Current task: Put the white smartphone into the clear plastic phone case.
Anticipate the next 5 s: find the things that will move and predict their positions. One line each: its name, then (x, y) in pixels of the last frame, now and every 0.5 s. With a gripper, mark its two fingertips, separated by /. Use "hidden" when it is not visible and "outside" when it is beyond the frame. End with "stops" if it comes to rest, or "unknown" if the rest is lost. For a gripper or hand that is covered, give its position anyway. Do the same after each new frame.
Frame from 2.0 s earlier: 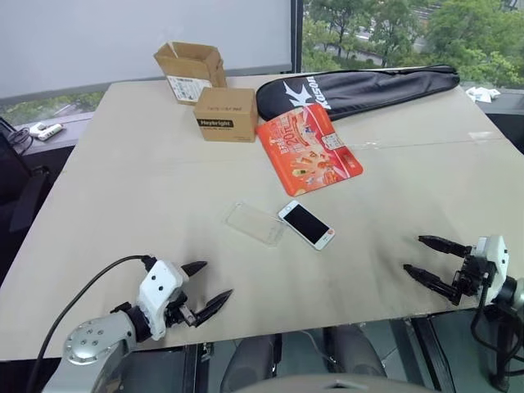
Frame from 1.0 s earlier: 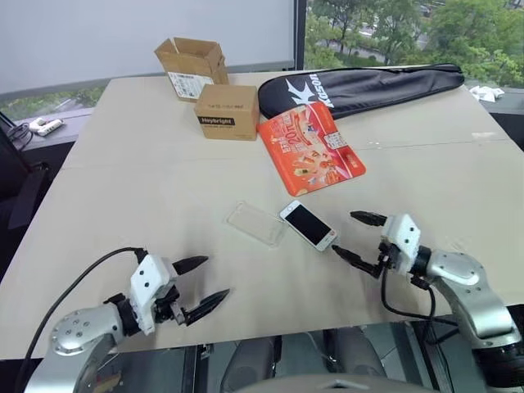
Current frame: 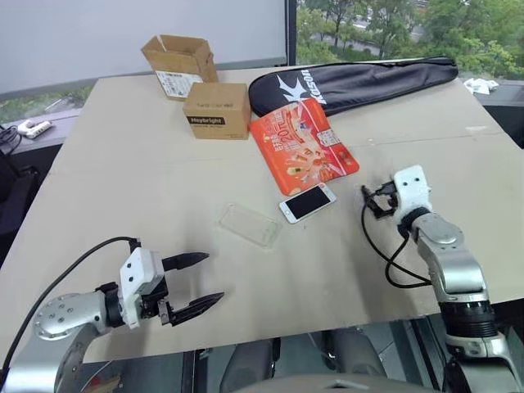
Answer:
white smartphone: (308, 203) (308, 205) (312, 210) (346, 225) (379, 241) (391, 235) (388, 235) (389, 239) (423, 259) (427, 261) (420, 253)
clear plastic phone case: (250, 226) (249, 226) (249, 226) (262, 227) (260, 226) (264, 225) (262, 224) (264, 224) (265, 223) (269, 223) (263, 225)
left gripper: (210, 255)/(224, 293) (210, 252)/(225, 289) (220, 246)/(239, 281) (230, 242)/(247, 278) (233, 242)/(250, 277) (237, 237)/(253, 273) (243, 228)/(260, 264) (246, 224)/(262, 259) (246, 228)/(263, 263) stops
right gripper: (388, 183)/(362, 187) (291, 182)/(264, 196) (277, 200)/(253, 218) (332, 208)/(317, 236) (362, 230)/(349, 259) (361, 232)/(372, 273) (371, 217)/(372, 260) (360, 206)/(337, 227) (400, 211)/(399, 249) (373, 239)/(370, 283) (388, 237)/(391, 285)

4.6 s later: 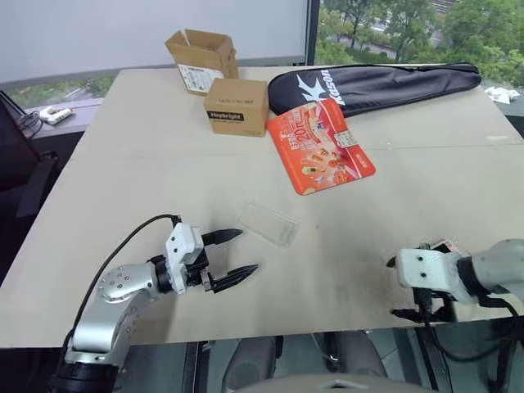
white smartphone: (433, 264) (417, 250) (400, 236) (388, 228) (391, 228) (392, 228) (392, 229) (395, 230) stops
clear plastic phone case: (268, 223) (261, 225) (255, 226) (253, 227) (255, 226) (257, 226) (265, 227) (304, 238) (329, 246) stops
left gripper: (242, 231)/(259, 265) (244, 229)/(260, 263) (245, 227)/(262, 261) (245, 224)/(261, 259) (242, 216)/(249, 252) (242, 214)/(242, 245) (262, 234)/(260, 241) (306, 251)/(305, 255) (334, 257)/(334, 265) (314, 228)/(318, 250) (295, 207)/(302, 240)
right gripper: (386, 264)/(391, 311) (389, 231)/(391, 279) (391, 198)/(391, 246) (374, 176)/(373, 226) (358, 204)/(353, 249) (348, 227)/(337, 267) (359, 228)/(344, 263) (381, 220)/(365, 247) (412, 221)/(387, 243) (412, 225)/(392, 245) (411, 227)/(395, 246)

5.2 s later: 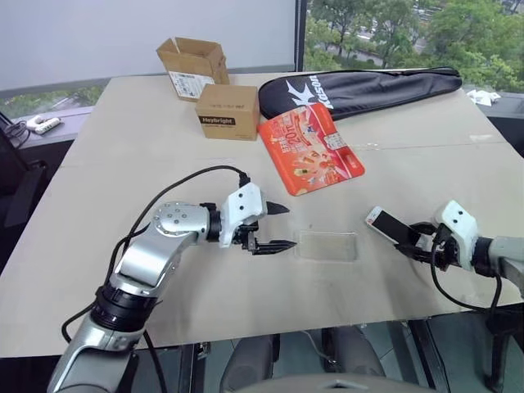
white smartphone: (395, 232) (362, 231) (355, 240) (353, 245) (355, 246) (356, 247) (357, 247) (359, 247) (351, 246) (344, 245) (339, 245)
clear plastic phone case: (326, 246) (329, 248) (329, 248) (329, 248) (331, 247) (332, 246) (333, 246) (337, 246) stops
left gripper: (290, 210)/(296, 243) (296, 209)/(303, 230) (320, 228)/(320, 237) (328, 242)/(326, 246) (329, 244)/(327, 248) (324, 244)/(322, 247) (311, 247)/(309, 250) (303, 248)/(301, 251) (314, 245)/(313, 249) (326, 242)/(324, 246) (329, 244)/(328, 247)
right gripper: (409, 226)/(394, 246) (371, 219)/(367, 250) (363, 225)/(362, 257) (360, 229)/(361, 261) (358, 229)/(360, 266) (366, 225)/(366, 260) (380, 236)/(380, 254) (389, 245)/(389, 249) (384, 233)/(384, 237) (379, 220)/(378, 224) (368, 219)/(367, 223)

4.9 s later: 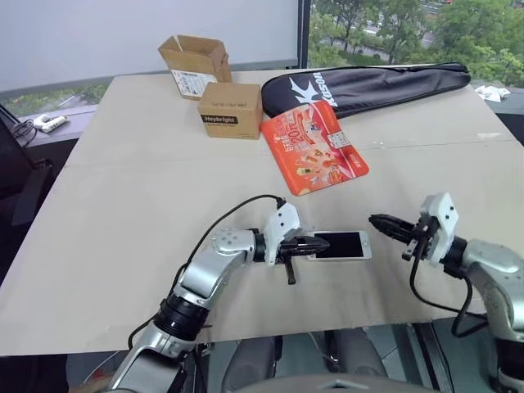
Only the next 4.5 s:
white smartphone: (340, 245) (336, 245) (334, 246) (331, 248) (332, 250) (335, 254) (337, 258) (336, 258) stops
clear plastic phone case: (338, 246) (335, 246) (333, 248) (331, 249) (332, 251) (335, 255) (337, 259) (336, 259) stops
left gripper: (330, 243)/(328, 246) (327, 247)/(325, 251) (324, 250)/(322, 254) (320, 253)/(318, 256) (317, 252)/(316, 255) (316, 250)/(315, 254) (317, 249)/(315, 252) (316, 250)/(314, 253) (313, 251)/(312, 254) (309, 242)/(307, 245)
right gripper: (369, 216)/(368, 220) (361, 230)/(360, 234) (356, 239)/(355, 243) (352, 245)/(351, 249) (350, 243)/(350, 247) (353, 247)/(352, 252) (357, 260)/(356, 264) (357, 265)/(356, 269) (356, 265)/(355, 269) (355, 258)/(354, 262)

